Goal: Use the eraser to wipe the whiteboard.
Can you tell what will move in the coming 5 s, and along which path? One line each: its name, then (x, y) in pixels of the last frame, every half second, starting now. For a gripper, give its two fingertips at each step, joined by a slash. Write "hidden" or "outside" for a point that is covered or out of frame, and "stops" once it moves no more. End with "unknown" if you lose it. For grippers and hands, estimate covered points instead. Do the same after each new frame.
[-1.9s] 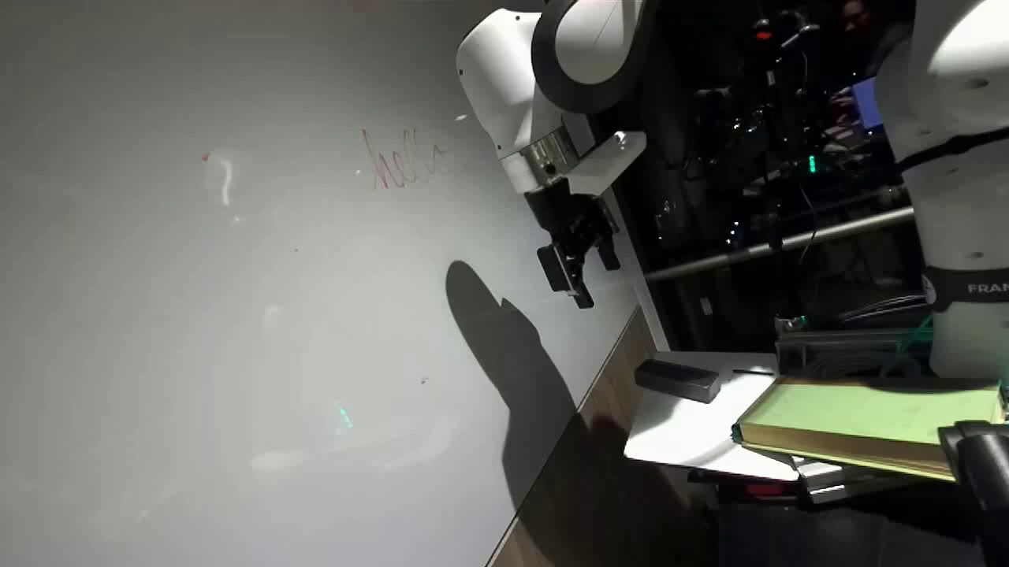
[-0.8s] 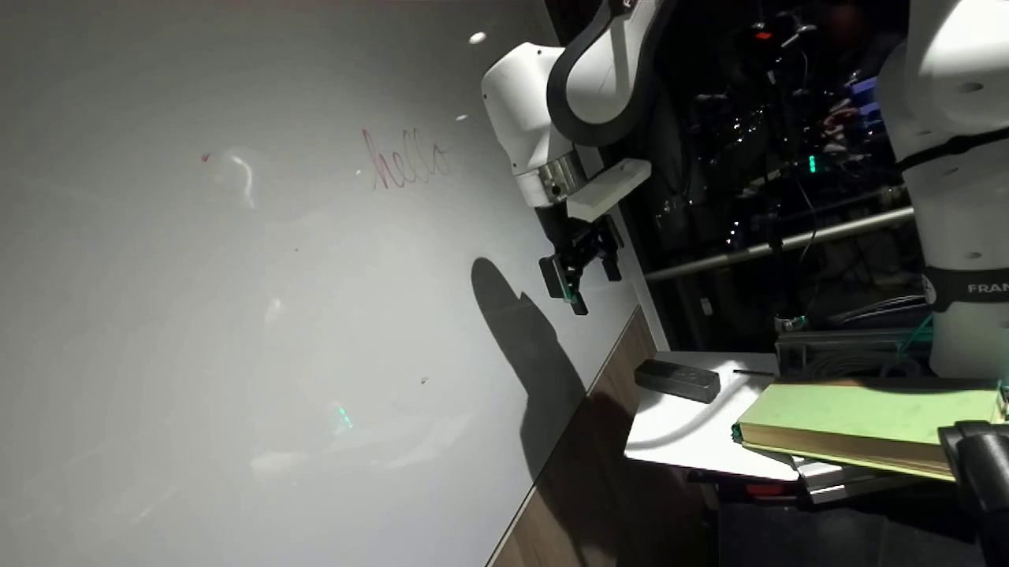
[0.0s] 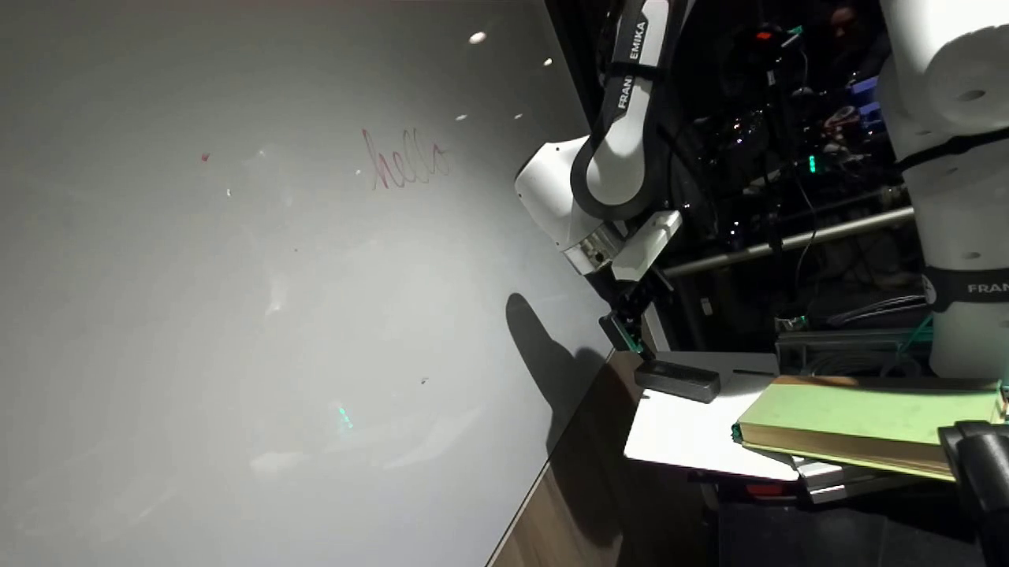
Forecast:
black eraser: (678, 380) (678, 380) (678, 380) (678, 380) (682, 379) (642, 347) (572, 296) (501, 244) (464, 198) (444, 155) (438, 136)
gripper: (672, 319)/(650, 356) (670, 338)/(652, 372) (662, 341)/(645, 372) (671, 349)/(655, 379) (675, 359)/(666, 378) (664, 353)/(655, 370) (579, 295)/(565, 309) (492, 222)/(471, 230) (461, 183)/(435, 186) (447, 130)/(418, 130) (448, 116)/(420, 115)

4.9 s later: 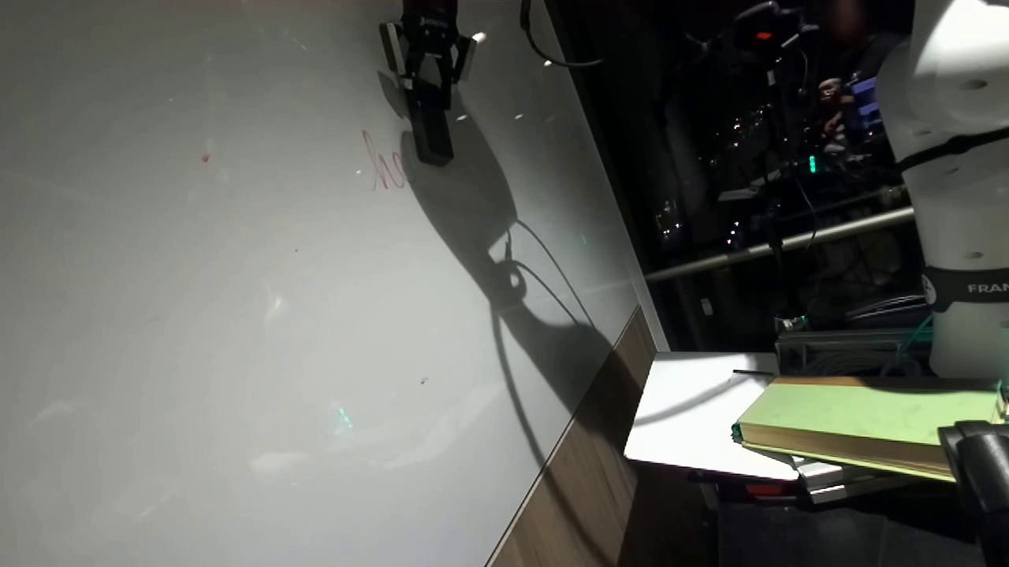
black eraser: (429, 123) (464, 171) (480, 193) (455, 172) (420, 160) (383, 151) (346, 141) (380, 162) (425, 187) (471, 232) (554, 306)
gripper: (445, 110)/(416, 108) (476, 156)/(450, 159) (492, 178)/(467, 184) (476, 163)/(449, 168) (378, 71)/(340, 64) (313, 44)/(265, 29) (353, 109)/(311, 103) (402, 155)/(367, 158) (436, 166)/(406, 173) (480, 204)/(455, 216) (549, 287)/(531, 305)

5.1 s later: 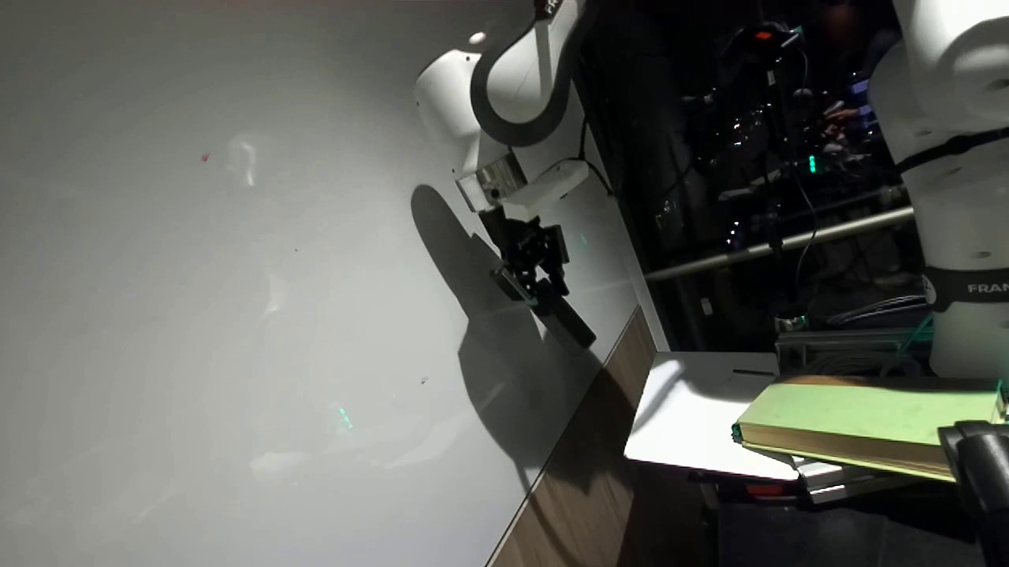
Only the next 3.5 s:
black eraser: (566, 317) (668, 364) (676, 376) (677, 386) stops
gripper: (562, 294)/(544, 312) (651, 332)/(642, 356) (697, 351)/(692, 377) (670, 345)/(662, 373) (666, 334)/(654, 373) (641, 324)/(623, 359) (591, 264)/(567, 290) (578, 224)/(552, 249)

